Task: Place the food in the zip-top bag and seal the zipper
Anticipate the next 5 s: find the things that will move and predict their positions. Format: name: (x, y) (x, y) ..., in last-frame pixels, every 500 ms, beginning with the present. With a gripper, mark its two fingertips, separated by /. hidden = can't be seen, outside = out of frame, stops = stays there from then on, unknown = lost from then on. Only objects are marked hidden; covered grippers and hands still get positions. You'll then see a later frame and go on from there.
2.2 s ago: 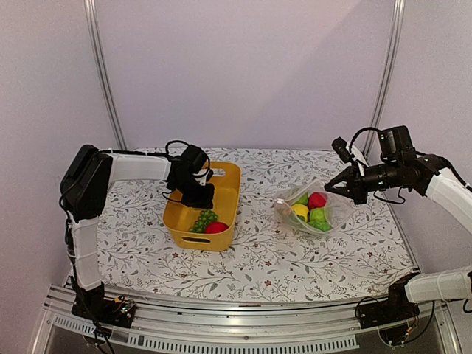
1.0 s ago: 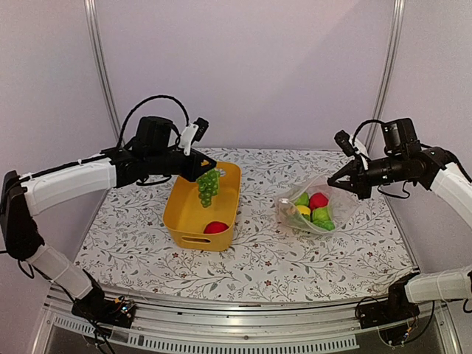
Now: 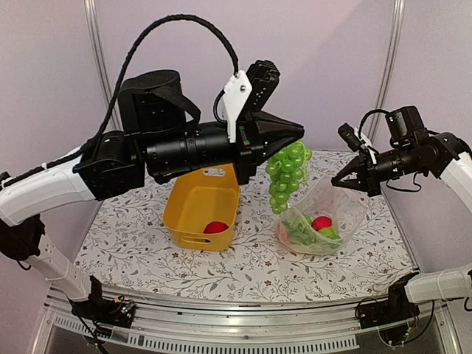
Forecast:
green grape bunch: (286, 174) (324, 170) (340, 187) (334, 207) (318, 221) (310, 225) (315, 208) (321, 189) (322, 189) (318, 194) (316, 196)
clear zip-top bag: (321, 219) (320, 221) (317, 222) (316, 222) (316, 221) (315, 217) (321, 203) (328, 187) (327, 189) (322, 194) (321, 195)
robot's left gripper: (302, 131)/(302, 132) (341, 131)/(342, 132) (365, 157)/(365, 158) (342, 189)/(342, 190) (329, 169)/(340, 191) (304, 129)/(326, 156) (225, 169)/(246, 189) (193, 188)/(215, 200) (199, 209)/(219, 217) (199, 220)/(220, 228) (201, 225)/(219, 232)
robot's right gripper: (333, 182)/(333, 182) (331, 179)/(331, 179) (330, 176)/(330, 176) (328, 174)/(328, 174) (326, 174)/(326, 174) (325, 169)/(325, 169) (327, 156)/(327, 156) (334, 143)/(334, 143) (333, 158)/(333, 158) stops

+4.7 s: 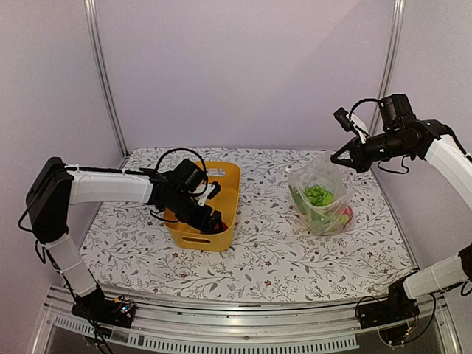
green grape bunch: (316, 196) (316, 196) (316, 196) (309, 205) (301, 214) (297, 218) (297, 218) (297, 218) (297, 218) (297, 218) hidden
red round fruit: (216, 230) (212, 229) (209, 213) (217, 193) (224, 172) (248, 160) (291, 185) (311, 201) (313, 209) (314, 217) (315, 219)
clear zip-top bag: (321, 195) (321, 195) (321, 195) (316, 205) (311, 214) (308, 218) stops
robot's left gripper: (201, 222)/(221, 230) (201, 225)/(217, 232) (197, 209)/(213, 215) (198, 190)/(213, 197) (207, 167)/(223, 179) (239, 146)/(255, 167) (290, 172)/(303, 200) (309, 200)/(317, 229) (302, 192)/(314, 223) (290, 174)/(308, 213) (291, 207)/(295, 236)
robot's right gripper: (332, 159)/(332, 159) (332, 160)/(332, 160) (331, 161)/(331, 161) (324, 172)/(324, 172) (319, 182)/(319, 182) (317, 182)/(317, 182) (316, 180)/(316, 180) (317, 179)/(317, 179) (317, 181)/(317, 181) stops

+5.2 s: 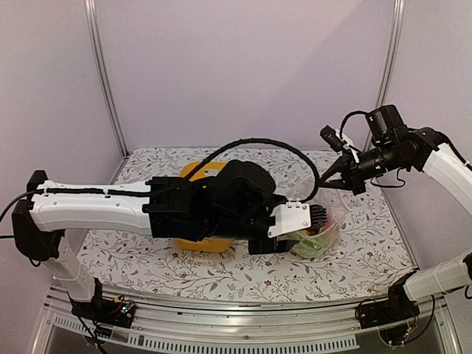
green grape bunch: hidden hidden hidden hidden (294, 233) (293, 230) (293, 224) (296, 224) (296, 224) (295, 222) (292, 218)
clear zip-top bag: (310, 218) (311, 218) (310, 216) (310, 216) (310, 217) (309, 215) (306, 212) (304, 211) (304, 209) stops
robot's left gripper: (295, 216)/(297, 242) (301, 224)/(301, 240) (308, 229)/(308, 229) (311, 221)/(311, 221) (303, 210)/(303, 211) (303, 208)/(303, 208) (259, 177)/(273, 199) (229, 185)/(243, 205) (251, 195)/(259, 211) (266, 198)/(268, 203) (261, 190)/(261, 190)
robot's right gripper: (318, 184)/(318, 184) (319, 184)/(319, 184) (320, 186)/(320, 185) (331, 176)/(332, 165) (351, 206)/(351, 187) (348, 208)/(349, 198) (348, 196)/(348, 195) (345, 189)/(345, 187) (344, 187)/(344, 185) (344, 187)/(344, 185) (349, 181)/(349, 180)

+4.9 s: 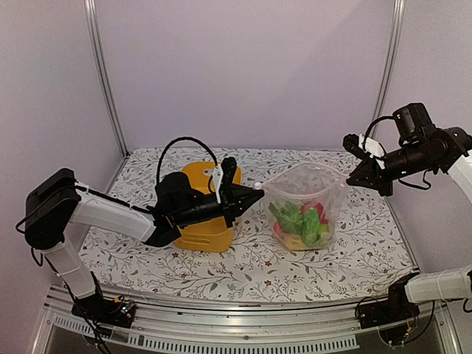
red round fruit: (313, 212) (301, 212) (298, 211) (295, 212) (296, 215) (296, 216) stops
robot's left gripper: (262, 193)/(262, 193) (256, 188)/(256, 188) (256, 176)/(256, 176) (267, 176)/(268, 176) (275, 181)/(275, 181) (276, 185)/(276, 185) (275, 184)/(275, 185) (274, 183)/(274, 183) (273, 183)/(274, 183) (273, 181)/(277, 186) (272, 187)/(273, 187)
robot's right gripper: (348, 182)/(348, 180) (350, 180)/(350, 178) (350, 181)/(351, 169) (332, 165)/(330, 147) (282, 172)/(279, 157) (275, 177)/(273, 166) (275, 176)/(274, 167) (276, 181)/(275, 173) (275, 178)/(275, 176) stops

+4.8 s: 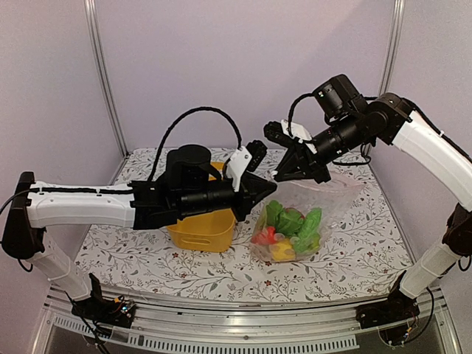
green grape bunch: (290, 221) (288, 222) (288, 223) (286, 222) (285, 221) (287, 225) (289, 230) (288, 231) (287, 230) (285, 228) (284, 227)
robot's left gripper: (274, 187)/(275, 188) (271, 186)/(272, 187) (272, 187)/(273, 189) (271, 185)/(271, 185) (268, 181)/(268, 182) (263, 179)/(267, 183) (272, 167)/(279, 178) (277, 182)/(278, 184) (269, 181)/(269, 182) (257, 182)/(258, 183) (255, 182)/(255, 182)
robot's right gripper: (275, 179)/(275, 176) (275, 179)/(275, 177) (275, 180)/(275, 177) (274, 180)/(274, 178) (277, 176)/(276, 174) (283, 179)/(282, 177) (289, 185)/(289, 183) (289, 185)/(288, 183) (286, 183)/(286, 181) (297, 184)/(296, 183) (322, 184)/(322, 182)

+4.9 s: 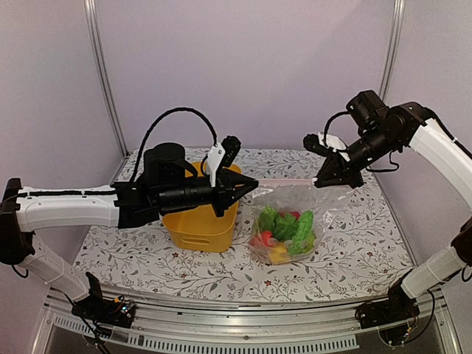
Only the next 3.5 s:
green grape bunch: (284, 226) (283, 227) (281, 228) (281, 223) (283, 189) (281, 183) (281, 207) (278, 209)
red round fruit: (292, 221) (290, 220) (288, 219) (288, 217) (290, 185) (291, 172) (293, 185) (291, 187)
clear zip-top bag: (294, 218) (292, 218) (290, 218) (290, 214) (293, 182) (294, 183) (295, 207) (294, 210)
robot's left gripper: (255, 182)/(255, 183) (253, 182)/(253, 182) (251, 182)/(251, 182) (248, 178)/(248, 178) (278, 123)/(279, 123) (272, 194)/(273, 194) (278, 233)/(280, 240) (245, 170)/(256, 187)
robot's right gripper: (319, 184)/(318, 182) (340, 189)/(340, 187) (348, 192)/(348, 190) (356, 198)/(356, 187) (377, 146)/(381, 132) (369, 166)/(374, 153) (360, 172)/(366, 161) (363, 151)/(373, 142)

